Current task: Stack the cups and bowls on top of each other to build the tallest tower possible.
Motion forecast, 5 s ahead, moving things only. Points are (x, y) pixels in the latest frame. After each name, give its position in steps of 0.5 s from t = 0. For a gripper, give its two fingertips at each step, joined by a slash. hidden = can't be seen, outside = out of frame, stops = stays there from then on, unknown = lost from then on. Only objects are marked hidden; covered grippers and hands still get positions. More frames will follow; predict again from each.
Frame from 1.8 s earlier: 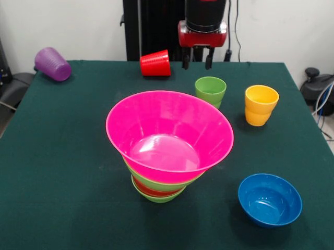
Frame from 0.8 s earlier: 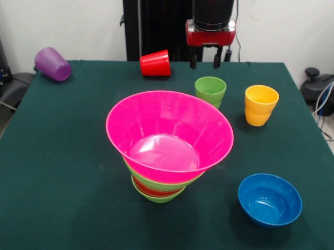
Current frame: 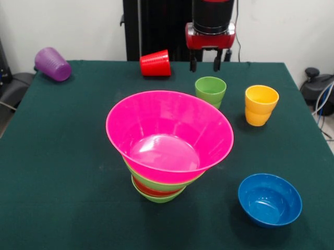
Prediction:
green cup: (210, 94) (210, 94) (210, 94) (210, 94) (210, 94) (210, 94) (208, 93) (209, 92) (206, 89) (209, 74) (219, 44)
gripper: (216, 69)/(199, 69) (216, 74)/(199, 75) (214, 79)/(198, 79) (213, 80)/(196, 80) (211, 81)/(195, 81) (207, 87)/(191, 88) (208, 89)/(193, 90) (200, 90)/(200, 90) (195, 90)/(195, 90) (194, 79)/(194, 79) (207, 40)/(207, 40)

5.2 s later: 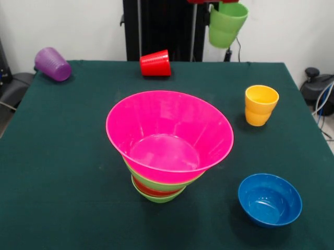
green cup: (226, 24) (229, 27) (224, 53) (215, 82) (216, 85) (220, 72) (216, 84) (212, 94) (212, 93) (209, 99) (202, 111)
gripper: (213, 24)/(213, 24) (215, 16)/(215, 16) (204, 57)/(204, 57) (192, 97)/(192, 97) (198, 79)/(198, 79) (201, 70)/(201, 70) (195, 85)/(195, 85) (190, 95)/(190, 95) (192, 95)/(192, 95) (189, 100)/(189, 100) (183, 114)/(183, 114)

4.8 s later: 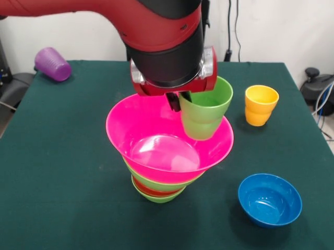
green cup: (205, 107) (198, 117) (193, 117) (190, 120) (187, 121) (176, 116) (170, 115) (169, 116) (169, 117) (168, 122) (166, 128)
gripper: (185, 109)/(185, 109) (178, 118)/(178, 118) (175, 118)/(175, 118) (171, 122)/(171, 122) (170, 124)/(170, 124) (159, 117)/(159, 117) (152, 117)/(152, 117) (152, 120)/(152, 120) (152, 120)/(152, 120) (151, 126)/(151, 126) (149, 131)/(149, 131)

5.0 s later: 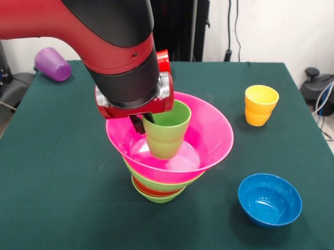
green cup: (166, 128) (166, 122) (168, 117) (168, 117) (165, 120) (166, 122) (168, 123) (168, 124) (172, 129) stops
gripper: (149, 131)/(149, 131) (150, 125)/(150, 125) (152, 120)/(152, 120) (153, 118)/(153, 118) (150, 124)/(150, 124) (150, 125)/(150, 125) (153, 126)/(153, 126) (153, 127)/(153, 127) (153, 127)/(151, 127) (163, 125)/(141, 129) (165, 126)/(142, 130)

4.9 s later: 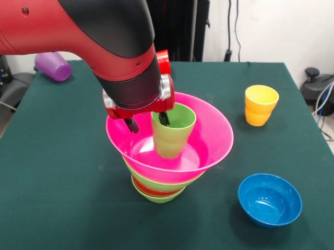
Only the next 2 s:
gripper: (164, 126)/(142, 130) (167, 130)/(144, 134) (171, 134)/(147, 138) (168, 129)/(144, 133) (164, 112)/(139, 116)

